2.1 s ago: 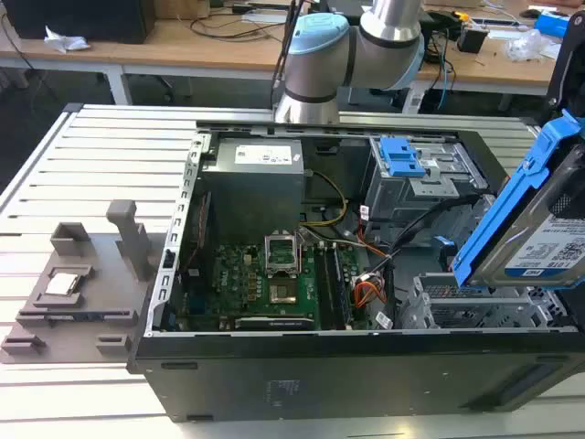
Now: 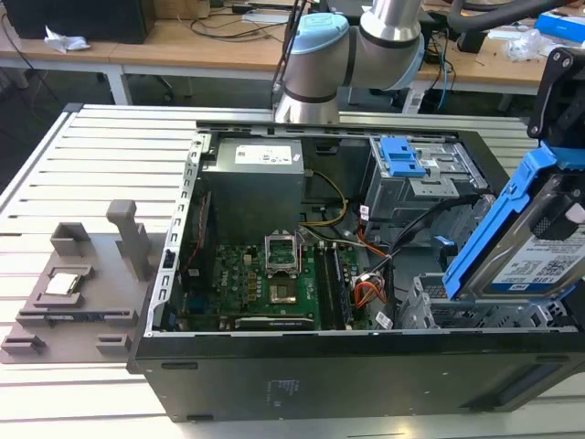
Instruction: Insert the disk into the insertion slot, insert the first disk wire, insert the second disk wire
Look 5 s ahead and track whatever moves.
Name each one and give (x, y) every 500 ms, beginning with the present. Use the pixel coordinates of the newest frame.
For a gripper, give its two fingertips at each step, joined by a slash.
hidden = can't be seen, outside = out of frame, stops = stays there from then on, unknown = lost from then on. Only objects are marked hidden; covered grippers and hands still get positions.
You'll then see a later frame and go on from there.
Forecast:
hard disk in blue caddy: (549, 233) (547, 230) (544, 227) (541, 223) (539, 222) (537, 225) (536, 227) (535, 229) (533, 230) stops
gripper: (529, 204)/(548, 230) (523, 199)/(540, 224) (518, 192)/(534, 216) (519, 192)/(536, 215) (518, 195)/(535, 218) (517, 197)/(533, 220) (516, 199)/(532, 223) (515, 201)/(531, 225) (513, 203)/(529, 227) stops

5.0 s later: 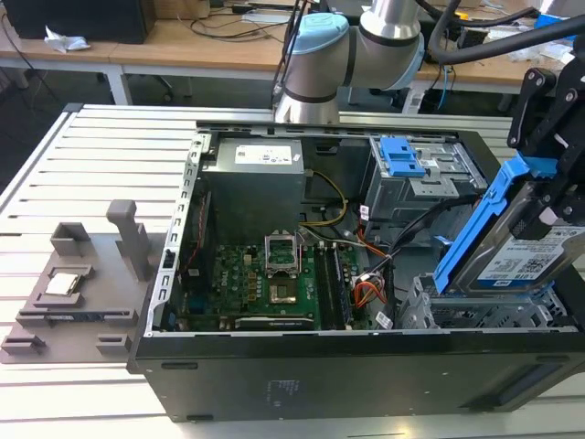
hard disk in blue caddy: (531, 233) (528, 236) (521, 235) (514, 238) (509, 244) (505, 250) (500, 257) (496, 262) (469, 300) (463, 310) (463, 310)
gripper: (511, 207)/(527, 230) (507, 210)/(522, 233) (500, 208)/(514, 231) (494, 211)/(508, 234) (490, 218)/(503, 240) (486, 225)/(498, 247) (480, 233)/(492, 255) (479, 234)/(491, 257) (478, 231)/(493, 260) (479, 235)/(491, 257) (484, 244)/(486, 248)

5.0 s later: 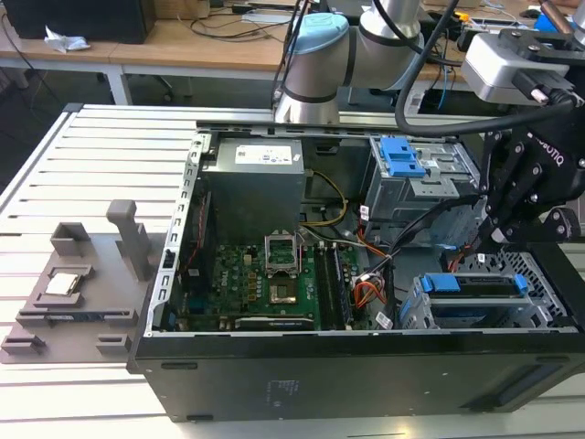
gripper: (484, 244)/(486, 248) (484, 246)/(485, 246) (484, 247)/(484, 247) (494, 245)/(494, 246) (497, 231)/(497, 231) (507, 225)/(507, 226) (521, 235)/(522, 235) (522, 237)/(522, 237) (521, 236)/(523, 238) (514, 228)/(531, 246) (511, 229)/(528, 246)

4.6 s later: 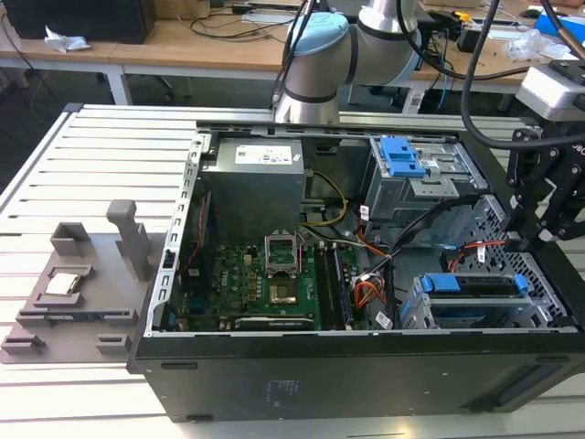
red and orange disk power cable: (484, 247) (484, 247) (484, 247) (484, 247) (484, 246) (484, 246) (484, 246) (481, 245) (478, 246) (472, 249) (468, 250)
gripper: (515, 229)/(531, 247) (511, 230)/(528, 247) (510, 236)/(528, 252) (511, 238)/(529, 255) (513, 240)/(528, 254) (518, 245)/(522, 249) (520, 242)/(525, 246) (520, 240)/(524, 244) (508, 245)/(512, 249) (497, 252)/(502, 256) (489, 255)/(493, 259)

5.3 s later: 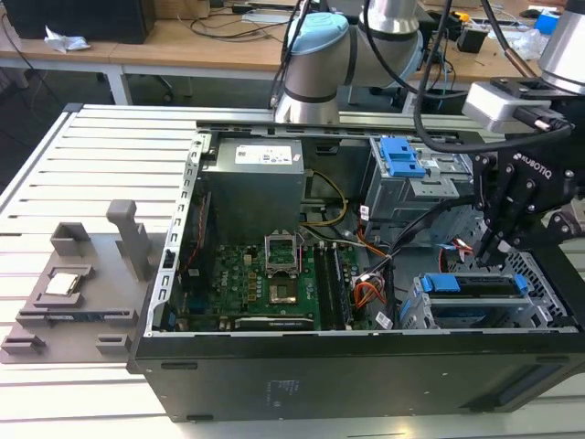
gripper: (488, 255)/(492, 259) (485, 256)/(489, 260) (490, 261)/(494, 265) (492, 266)/(495, 270) (493, 268)/(496, 272) stops

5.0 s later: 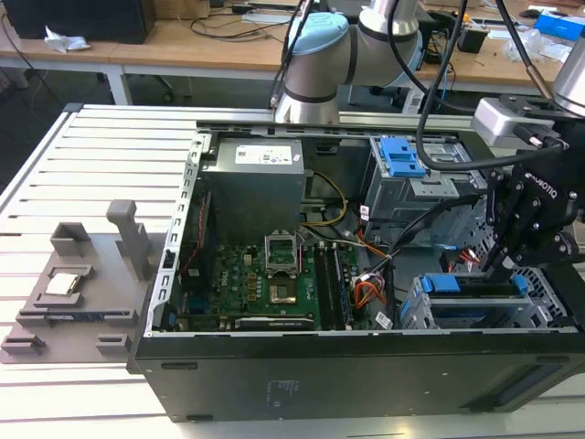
gripper: (495, 270)/(498, 275) (493, 273)/(496, 277) (491, 271)/(498, 280) (503, 254)/(510, 264) (507, 247)/(514, 256) (512, 246)/(512, 247) (512, 246)/(512, 247) (509, 246)/(509, 246) (500, 246)/(500, 247) (485, 241)/(485, 241) (476, 237)/(476, 238)

